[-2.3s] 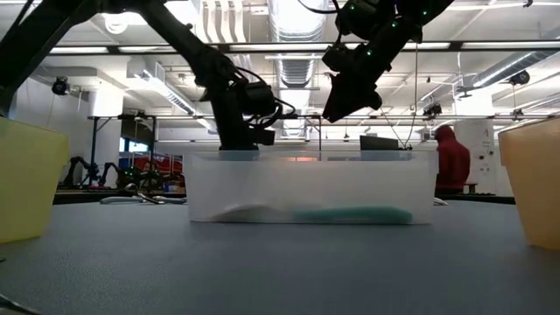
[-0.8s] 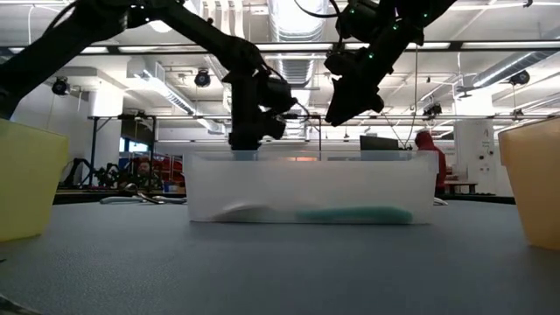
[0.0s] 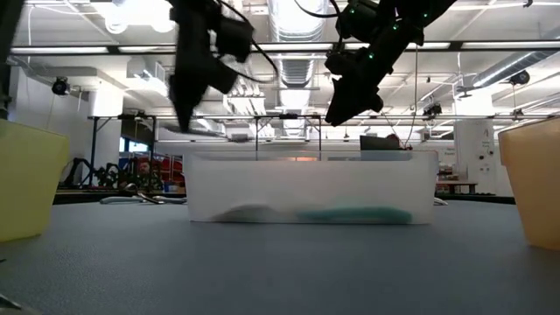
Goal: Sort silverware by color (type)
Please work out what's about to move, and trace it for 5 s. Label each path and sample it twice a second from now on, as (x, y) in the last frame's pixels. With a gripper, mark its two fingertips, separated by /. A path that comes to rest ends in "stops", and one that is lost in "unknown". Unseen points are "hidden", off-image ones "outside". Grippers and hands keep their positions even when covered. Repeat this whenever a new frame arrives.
robot's left gripper: (184, 131)/(184, 131) (16, 50)/(13, 46) outside outside (80, 99)/(80, 97) (166, 138)/(171, 137) (136, 179)/(140, 181) (116, 191)/(120, 193) (109, 197)/(113, 199) (98, 198)/(99, 198) (115, 195)/(116, 195)

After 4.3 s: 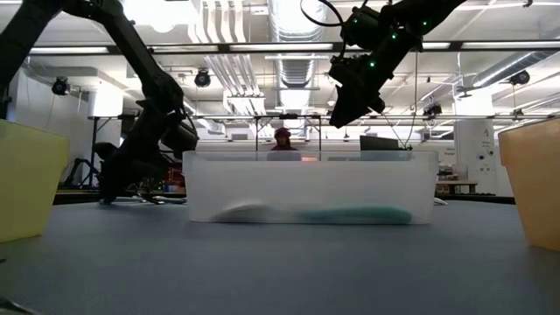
spoon with blue-gray handle: (128, 200) (134, 200) (140, 200) (143, 200) (142, 200) (141, 200) (137, 200) (134, 199) (123, 200) (111, 202) (109, 202)
black spoon: (150, 199) (150, 199) (152, 199) (157, 199) (156, 199) (155, 199) (140, 201) (125, 202) (121, 202) stops
robot's left gripper: (101, 199)/(105, 201) (102, 198)/(102, 198) (126, 194)/(126, 194) (141, 196)/(145, 195) (139, 191)/(147, 191) (137, 198)/(146, 199) (119, 204)/(128, 205) (102, 196)/(108, 199) (132, 189)/(141, 190) (133, 198)/(142, 200) (107, 191)/(115, 195)

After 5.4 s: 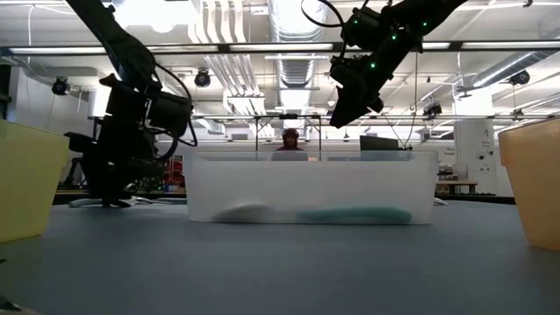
spoon with blue-gray handle: (109, 202) (130, 172) (156, 135) (63, 47) hidden hidden hidden hidden hidden hidden hidden
robot's left gripper: (84, 208)/(92, 212) (101, 202)/(103, 203) (148, 138)/(149, 137) outside outside outside (96, 123)/(97, 121) (139, 168)/(144, 167) (149, 197)/(154, 197) (146, 203)/(151, 204) (140, 202)/(145, 202)

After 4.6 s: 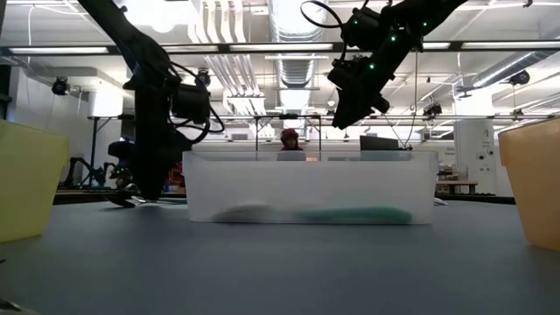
black spoon: (120, 201) (119, 201) (118, 201) (177, 151) (234, 112) (261, 108) (278, 104) (289, 101) (299, 100) (327, 89) (353, 73)
robot's left gripper: (148, 199)/(153, 200) (136, 205)/(141, 206) (140, 210)/(140, 210) (185, 156)/(185, 156) (253, 101)/(253, 101) (275, 101)/(275, 101) (286, 97)/(286, 97) (300, 89)/(300, 89) (303, 88)/(303, 88) (309, 69)/(311, 59) (303, 73)/(305, 61)
robot's right gripper: (335, 125)/(340, 127) (335, 125)/(340, 127) (335, 125)/(340, 127) (334, 124)/(340, 127) (312, 105)/(319, 112) (295, 83)/(301, 93) (295, 83)/(301, 92) (297, 85)/(303, 94) (299, 87)/(299, 87) (318, 87)/(318, 87) (395, 31)/(396, 31)

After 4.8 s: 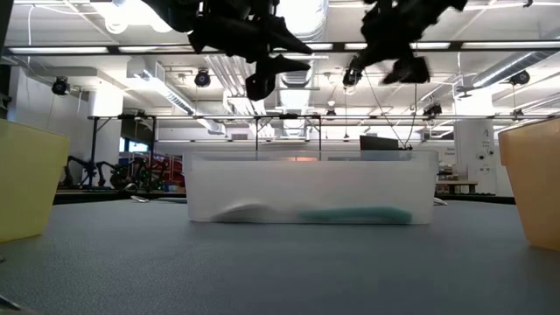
robot's left gripper: (308, 65)/(310, 53) (297, 81)/(299, 70) (297, 82)/(298, 71) (285, 94)/(287, 84) (284, 95)/(286, 85) (285, 95)/(286, 85) (286, 103)/(290, 96) (291, 83)/(296, 76) (288, 84)/(293, 78) stops
robot's right gripper: (358, 66)/(358, 66) outside outside outside outside (443, 139)/(446, 141) (395, 174)/(401, 174) (396, 195)/(399, 193) (391, 204)/(394, 203) (386, 204)/(387, 203) (384, 196)/(385, 196)

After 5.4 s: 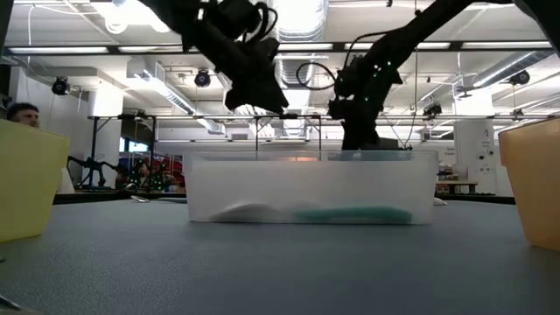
gray-handled spoon: hidden hidden hidden (284, 111) (283, 110) (283, 109) (283, 103) (282, 102) (280, 104) (277, 109) (185, 64)
robot's left gripper: (282, 110)/(286, 105) (276, 99)/(282, 95) (271, 88)/(277, 84) (265, 89)/(271, 86) (268, 82)/(273, 79) (270, 87)/(274, 84) (269, 84)/(276, 78) (273, 79)/(277, 75) (279, 79)/(280, 78) (275, 84)/(276, 83) (229, 43)/(229, 39)
robot's right gripper: (345, 157)/(346, 158) (298, 118)/(299, 119) (281, 100)/(281, 101) (275, 95)/(276, 95) (273, 94)/(274, 94) (276, 93)/(276, 93) (277, 85)/(277, 85) (274, 83)/(274, 84) (274, 86)/(276, 87) (309, 82)/(314, 86) (323, 90)/(330, 95)

